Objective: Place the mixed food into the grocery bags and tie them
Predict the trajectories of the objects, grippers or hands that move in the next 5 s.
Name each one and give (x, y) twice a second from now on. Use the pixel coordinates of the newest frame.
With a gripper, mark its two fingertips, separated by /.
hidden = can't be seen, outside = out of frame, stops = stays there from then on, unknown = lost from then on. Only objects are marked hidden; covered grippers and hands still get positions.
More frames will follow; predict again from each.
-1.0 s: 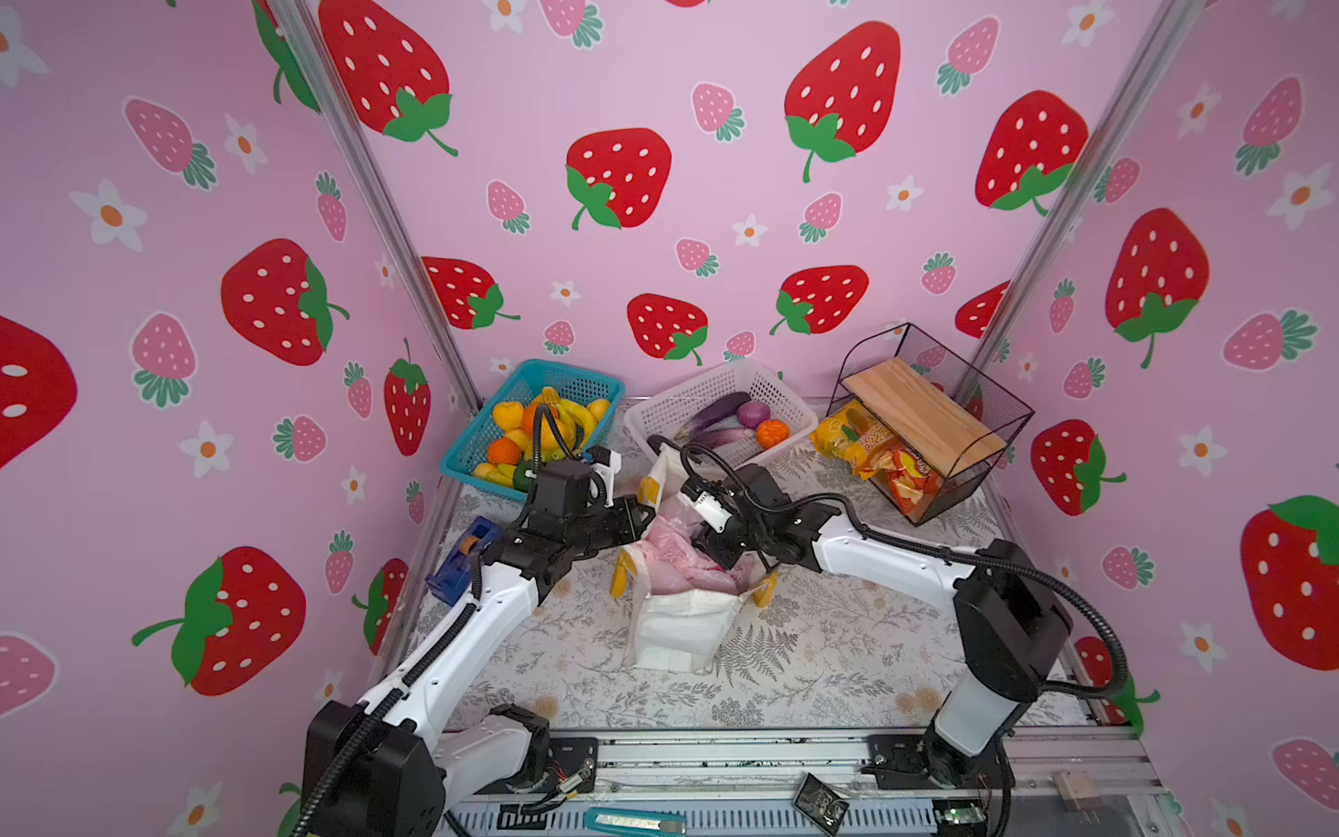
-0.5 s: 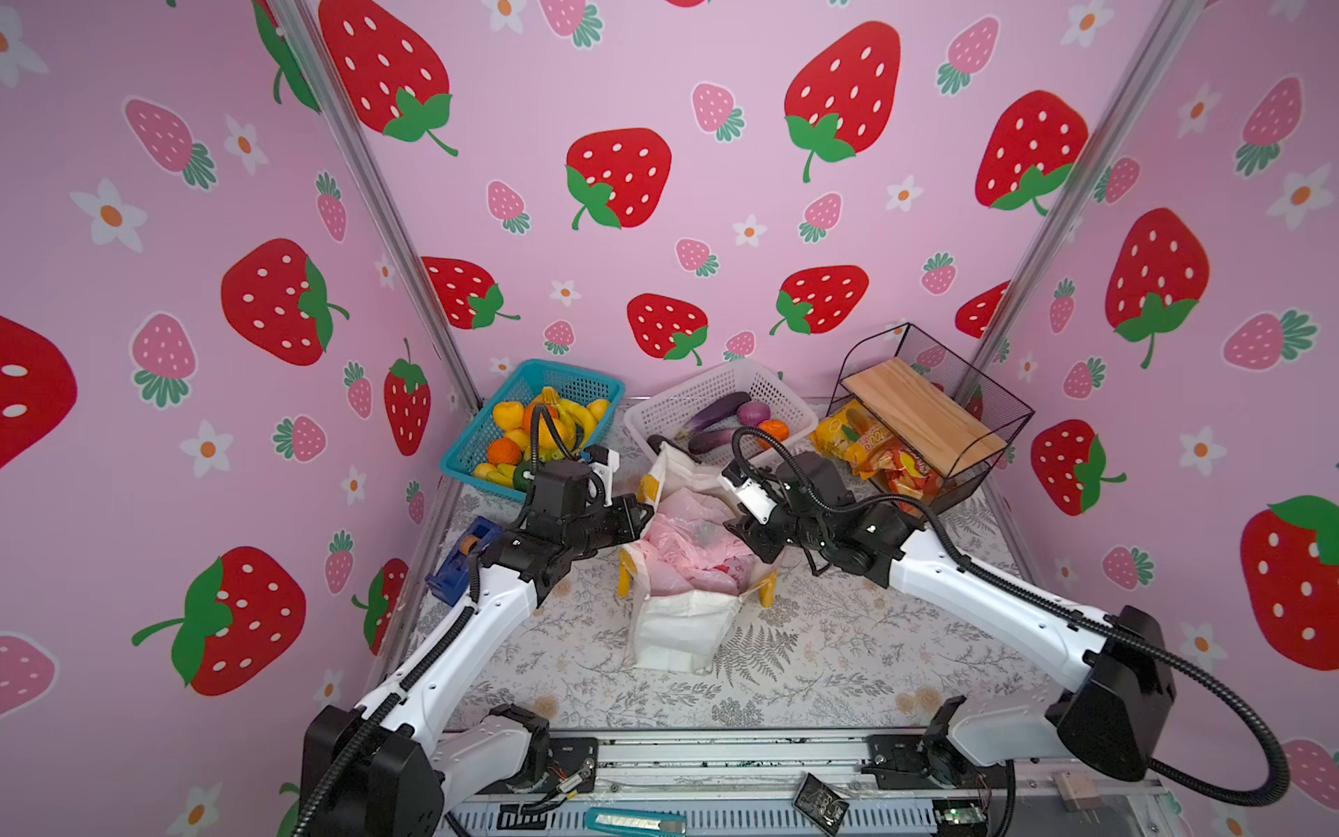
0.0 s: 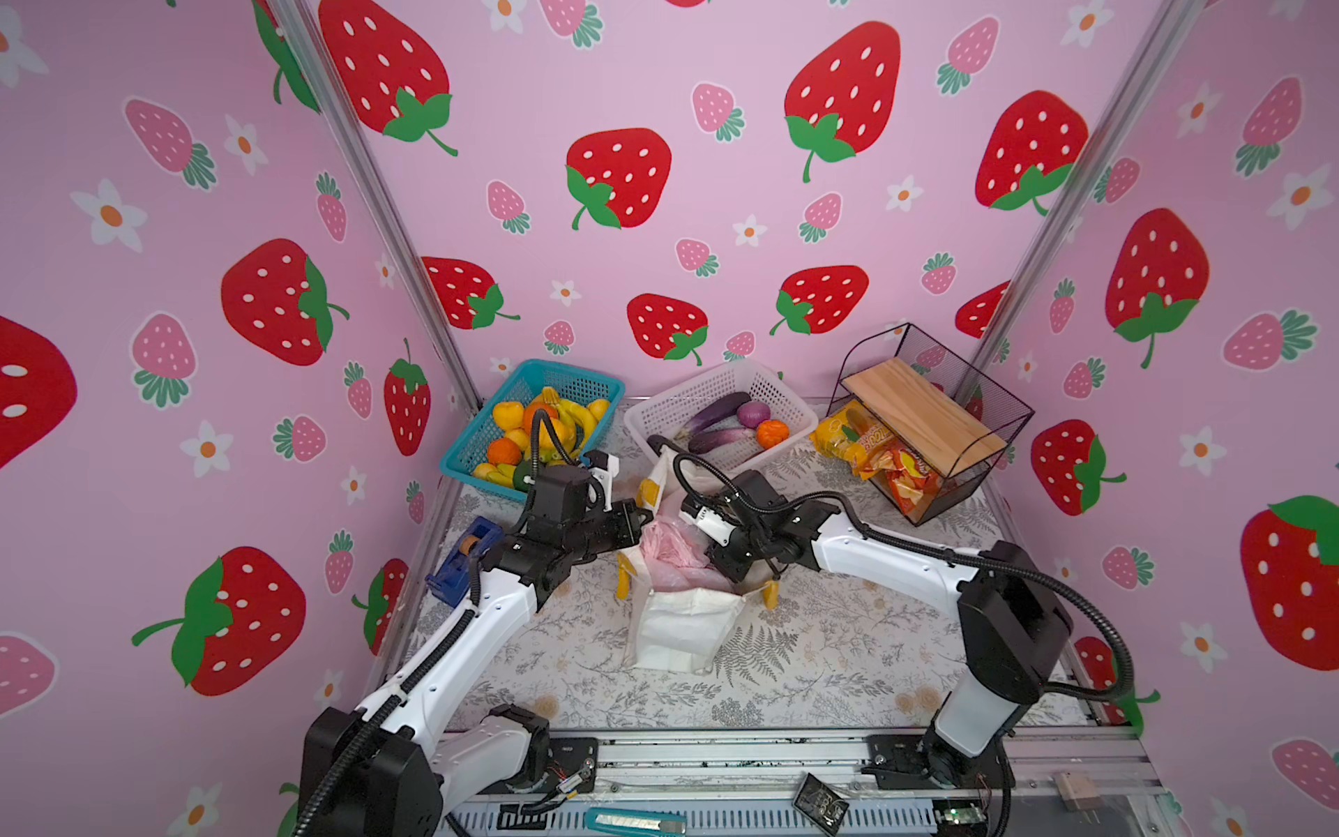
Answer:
white tote bag with yellow handles: (688, 571) (688, 570) (690, 569) (691, 568) (693, 567) (704, 569) (735, 575) stops
pink plastic bag: (688, 550) (688, 550) (690, 548) (693, 546) (696, 544) (708, 547) (739, 560) stops
robot's left gripper: (650, 516)/(651, 516) (649, 516)/(650, 516) (649, 516)/(650, 516) (649, 517)/(650, 517) (648, 517)/(649, 516) (650, 518)/(651, 518) (685, 525)/(686, 525) (664, 513)/(684, 509) (544, 509)/(596, 493) (528, 524)/(579, 518) (531, 525)/(581, 521)
robot's right gripper: (696, 555)/(701, 548) (679, 539)/(694, 511) (652, 547)/(655, 542) (657, 560)/(669, 544) (748, 502)/(771, 486) (759, 515)/(761, 514) (794, 516)/(796, 515) (785, 489)/(811, 478) (872, 457)/(929, 462) (867, 515)/(917, 519) (873, 501)/(924, 504)

